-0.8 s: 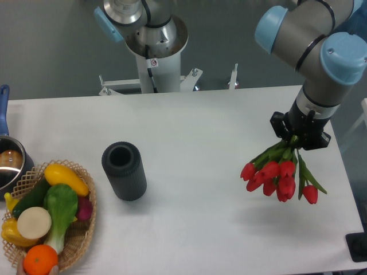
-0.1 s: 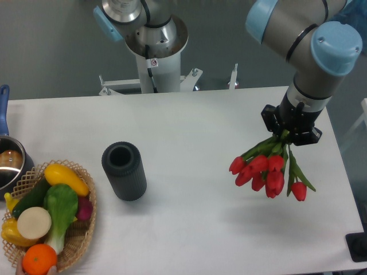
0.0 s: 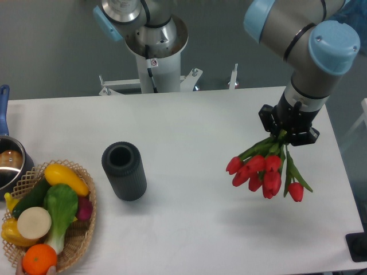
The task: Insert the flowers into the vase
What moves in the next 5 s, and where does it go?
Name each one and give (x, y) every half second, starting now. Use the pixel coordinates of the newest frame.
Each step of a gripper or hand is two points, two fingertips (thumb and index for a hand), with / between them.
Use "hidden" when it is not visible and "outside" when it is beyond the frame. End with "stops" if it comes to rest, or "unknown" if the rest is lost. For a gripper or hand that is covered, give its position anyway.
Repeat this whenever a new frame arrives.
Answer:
red tulip bouquet: (269, 164) (243, 163) (209, 160) (181, 149) (158, 143) (136, 135) (120, 124) (113, 114) (110, 109) (105, 106) (101, 113)
orange fruit: (40, 260) (37, 258) (29, 254) stops
gripper: (278, 144)/(277, 144) (254, 143)/(253, 143) (222, 142)/(221, 141) (194, 128)/(194, 128) (169, 130)/(169, 130) (147, 128)/(147, 128) (134, 123)/(134, 123) (128, 119)/(128, 119) (122, 113)/(122, 113) (117, 109)/(117, 109) (115, 119)/(115, 119)

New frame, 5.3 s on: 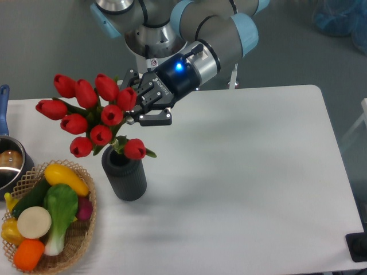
red tulip bouquet: (97, 119) (93, 124) (92, 127) (93, 131) (93, 132) (95, 138) (99, 138) (107, 133) (112, 132) (111, 135) (111, 135)
dark ribbed vase: (124, 171) (124, 171) (124, 171) (124, 171) (124, 169) (125, 169) (126, 166) (128, 162) stops
human hand: outside outside outside outside outside outside outside outside (116, 264)/(109, 259) (114, 250)/(107, 249) (115, 254)/(107, 251)
gripper: (110, 124)/(110, 124) (105, 130)/(105, 130) (105, 133)/(105, 133) (105, 136)/(105, 135) (106, 139)/(104, 136) (112, 146)/(102, 131) (124, 150)/(103, 121) (137, 146)/(114, 119) (145, 144)/(122, 118) (146, 145)/(123, 121) (171, 139)/(146, 119)

